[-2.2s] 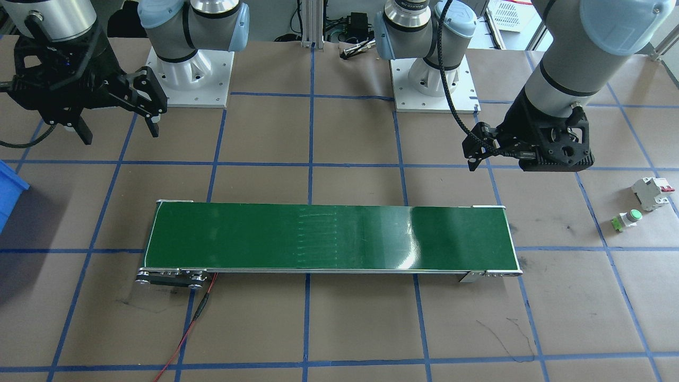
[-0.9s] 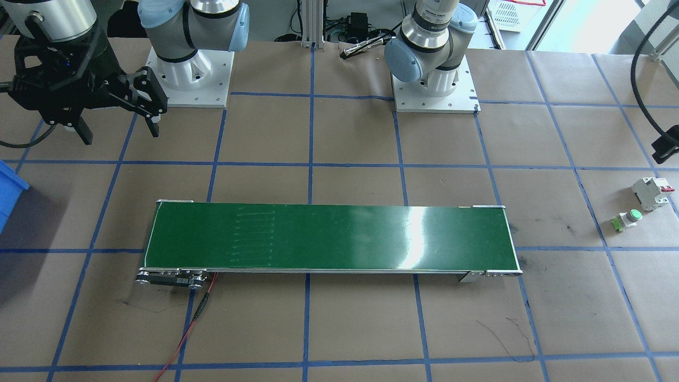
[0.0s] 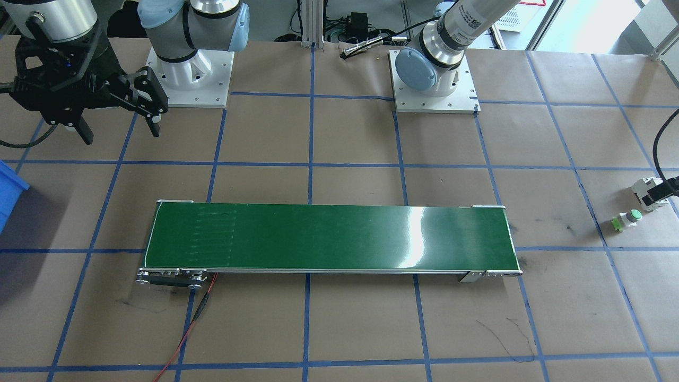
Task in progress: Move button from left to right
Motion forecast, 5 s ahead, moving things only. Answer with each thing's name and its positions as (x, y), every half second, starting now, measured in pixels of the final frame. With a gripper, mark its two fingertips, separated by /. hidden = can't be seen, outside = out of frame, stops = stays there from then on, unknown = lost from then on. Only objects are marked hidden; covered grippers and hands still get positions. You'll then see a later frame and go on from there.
green and white push button: (627, 220) (627, 220) (627, 220) (627, 220) (627, 220) (630, 225) (628, 231) (581, 234) (534, 237) (489, 240) (466, 241)
right gripper: (645, 202)/(678, 210) (630, 216)/(655, 218) (622, 222)/(643, 221) (617, 224)/(635, 222) (611, 227)/(628, 223) (615, 232)/(628, 223) (615, 237)/(624, 224) (570, 240)/(578, 225) (525, 243)/(531, 226) (484, 243)/(492, 225) (471, 217)/(494, 209)

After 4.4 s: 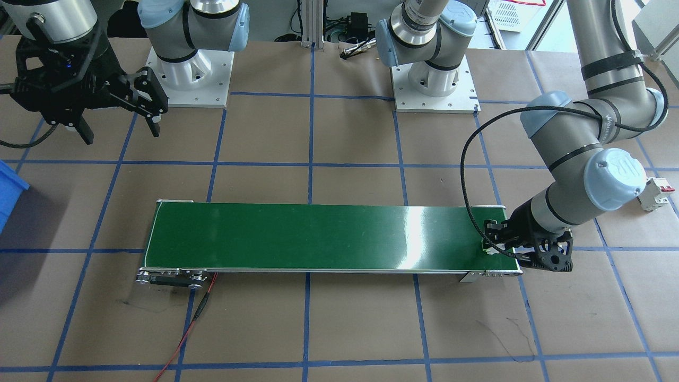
green and white push button: (492, 240) (469, 241) (446, 241) (422, 242) (397, 241) (372, 241) (347, 241) (322, 241) (297, 241) (271, 240) (239, 240)
left gripper: (89, 143)/(156, 136) (89, 153)/(156, 145) (88, 163)/(155, 155) (98, 175)/(159, 166) (132, 194)/(173, 184) (166, 212)/(187, 202) (190, 226)/(197, 214) (194, 230)/(200, 216) (211, 232)/(218, 218) (231, 235)/(239, 220) (229, 238)/(238, 222)
right gripper: (486, 246)/(491, 227) (473, 220)/(494, 211) (459, 194)/(497, 195) (449, 174)/(498, 181) (447, 165)/(496, 173) (445, 157)/(494, 165) (441, 149)/(490, 157) (435, 141)/(484, 150) stops

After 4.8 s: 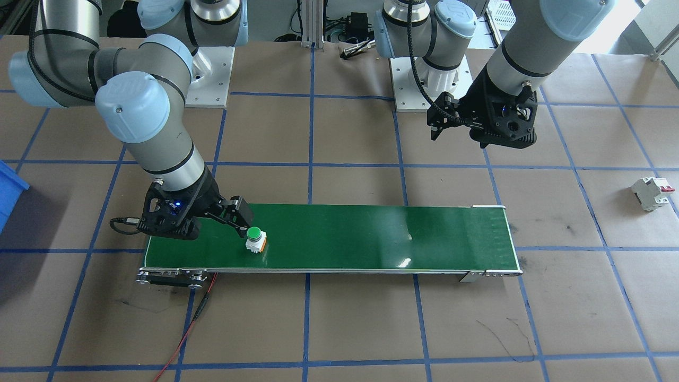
green and white push button: (256, 240) (213, 240) (171, 240) (131, 240) hidden hidden hidden hidden hidden hidden hidden
left gripper: (243, 237)/(251, 222) (208, 240)/(217, 222) (173, 244)/(183, 222) (139, 247)/(150, 223) outside outside outside outside outside outside (0, 106)/(22, 101)

